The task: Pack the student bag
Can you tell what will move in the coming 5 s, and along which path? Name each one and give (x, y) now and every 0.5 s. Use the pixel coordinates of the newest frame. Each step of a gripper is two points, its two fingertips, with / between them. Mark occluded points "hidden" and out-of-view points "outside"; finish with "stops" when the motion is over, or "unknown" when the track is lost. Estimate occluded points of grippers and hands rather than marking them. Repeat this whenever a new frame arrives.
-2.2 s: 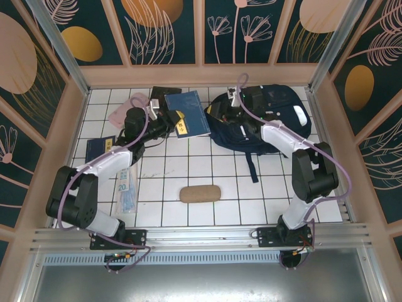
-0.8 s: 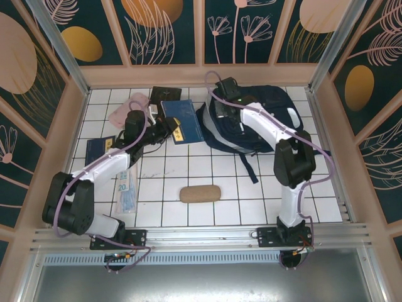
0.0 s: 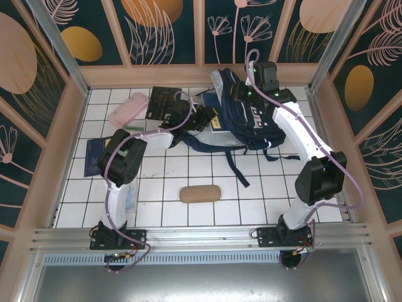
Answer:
black book with barcode: (163, 104) (163, 104) (163, 104) (163, 104) (163, 104) (163, 106) (164, 128) (166, 143) (165, 145) (164, 143) (162, 142)
robot's left gripper: (215, 114)/(216, 113) (237, 111)/(239, 108) (229, 120)/(239, 111) (189, 110)/(199, 101) (165, 108)/(175, 100) (159, 111)/(168, 103) (164, 136)/(171, 125) (163, 155)/(171, 143) (148, 153)/(156, 146) (151, 155)/(155, 152) (149, 152)/(152, 149)
robot's right gripper: (233, 90)/(234, 90) (232, 91)/(232, 91) (237, 92)/(238, 92) (236, 100)/(237, 100) (224, 105)/(234, 107) (209, 113)/(222, 114) (199, 118)/(210, 119) (185, 133)/(192, 134) (178, 140)/(186, 140) (176, 143)/(184, 143) (173, 140)/(179, 142)

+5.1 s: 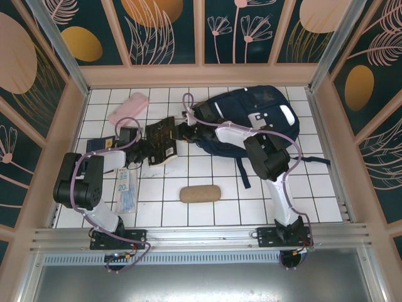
black book with barcode: (161, 142) (169, 129) (177, 116) (180, 105) (176, 100) (175, 103) (174, 110) (172, 112) (184, 110) (199, 107) hidden
navy backpack: (244, 121) (244, 121) (244, 121) (244, 121) (244, 121) (244, 121) (244, 121) (244, 121) (243, 118) (242, 114) (241, 112)
robot's left gripper: (149, 152)/(152, 149) (151, 152)/(154, 148) (153, 148)/(162, 139) (164, 125)/(168, 112) (169, 114)/(168, 103) (169, 109)/(169, 107) (167, 115)/(167, 114) (166, 118)/(167, 116) (166, 119)/(166, 117) (183, 116)/(184, 114) (219, 107)/(219, 105)
robot's right gripper: (170, 137)/(176, 139) (165, 140)/(170, 141) (176, 134)/(178, 135) (186, 107)/(187, 108) (183, 103)/(184, 104) (185, 107)/(186, 108) (209, 115)/(217, 115) (209, 126)/(217, 124) (215, 122)/(215, 122) (232, 85)/(232, 85) (231, 85)/(231, 85)

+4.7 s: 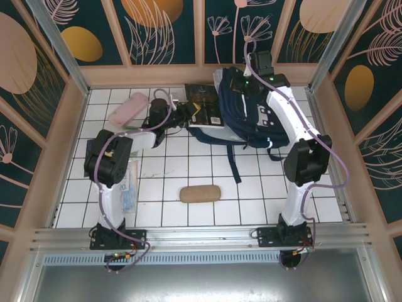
robot's left gripper: (198, 110)/(198, 108) (233, 111)/(234, 109) (243, 114)/(251, 107) (225, 114)/(237, 106) (227, 115)/(234, 109) (236, 112)/(241, 107) (234, 117)/(241, 110) (228, 119)/(236, 112) (240, 114)/(246, 108) (231, 119)/(241, 112) (200, 125)/(212, 118)
robot's right gripper: (233, 85)/(234, 85) (230, 84)/(231, 84) (236, 82)/(237, 82) (235, 87)/(235, 87) (233, 89)/(233, 89) (232, 89)/(232, 89) (231, 89)/(231, 89) (231, 90)/(231, 90) (231, 90)/(231, 90) (231, 91)/(232, 91) (227, 99)/(228, 99)

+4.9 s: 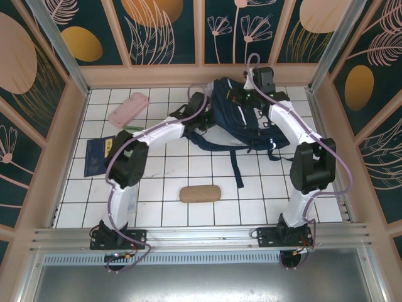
dark navy book with yellow label: (100, 156) (100, 156) (100, 156) (107, 152) (131, 147) (144, 146) (144, 146) (146, 144) (143, 141) (139, 136) (138, 130)
small green notebook: (129, 142) (129, 142) (129, 142) (134, 140) (156, 135) (168, 132) (168, 132) (170, 130) stops
clear stationery packet marked 20: (127, 186) (127, 186) (127, 186) (128, 187) (133, 186) stops
robot's left gripper: (212, 121)/(224, 115) (159, 122)/(172, 113) (110, 139)/(123, 127) (107, 153)/(117, 141) (141, 143)/(149, 131) (136, 139)/(145, 127) (128, 153)/(137, 144) (133, 152)/(139, 144) (142, 148)/(146, 143) (139, 142)/(140, 141) (138, 134)/(139, 133)
robot's right gripper: (229, 96)/(229, 96) (215, 106)/(221, 108) (187, 115)/(199, 116) (183, 118)/(196, 118) (181, 120)/(194, 120) (167, 134)/(173, 134) (158, 151)/(162, 151) (160, 147)/(162, 147) (156, 150)/(159, 150) (167, 129)/(176, 128) (202, 123)/(212, 121)

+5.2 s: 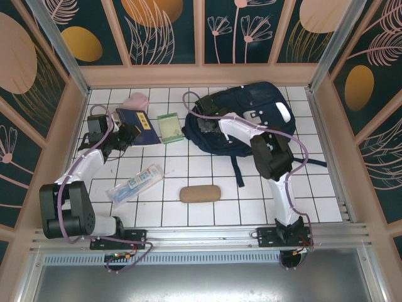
dark navy book with yellow label: (138, 128) (152, 122) (186, 113) (225, 106) hidden hidden hidden hidden hidden hidden hidden
small green notebook: (170, 128) (170, 128) (170, 128) (170, 128) (170, 128) (170, 128) (170, 128) (170, 128) (170, 128) (167, 135) (162, 146)
robot's left gripper: (138, 133)/(139, 132) (151, 127)/(152, 125) (187, 116)/(187, 115) (233, 112)/(234, 111) (241, 118)/(250, 111) (225, 120)/(241, 112) (177, 120)/(194, 110) (143, 126)/(159, 115) (154, 120)/(168, 112) (164, 114)/(176, 107) (152, 133)/(164, 125)
robot's right gripper: (206, 124)/(212, 123) (211, 115)/(211, 115) (231, 89)/(231, 89) (231, 89)/(231, 89) (234, 87)/(235, 87) (236, 89)/(236, 89) (227, 102)/(228, 102) (219, 110)/(219, 110) (201, 118)/(208, 118) (184, 130)/(191, 129) (179, 136)/(183, 136)

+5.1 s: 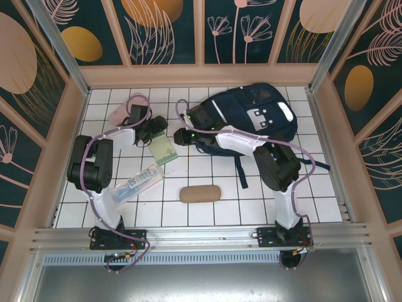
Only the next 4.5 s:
small green notebook: (161, 148) (158, 148) (158, 148) (157, 147) (157, 145) (156, 140) (155, 135) (157, 128) (164, 123) (175, 120)
robot's left gripper: (151, 134)/(163, 125) (146, 136)/(157, 127) (142, 147)/(154, 137) (138, 150)/(152, 142) (143, 152)/(152, 146) (152, 142)/(158, 135) (151, 141)/(153, 139) (150, 130)/(152, 128) (152, 124)/(154, 122) (184, 116)/(185, 114)
robot's right gripper: (175, 139)/(180, 139) (168, 158)/(172, 158) (176, 141)/(182, 141) (174, 143)/(179, 144) (171, 143)/(174, 143) (170, 142)/(173, 142) (173, 140)/(181, 140) (203, 114)/(214, 112) (214, 122)/(214, 121) (229, 91)/(229, 91)

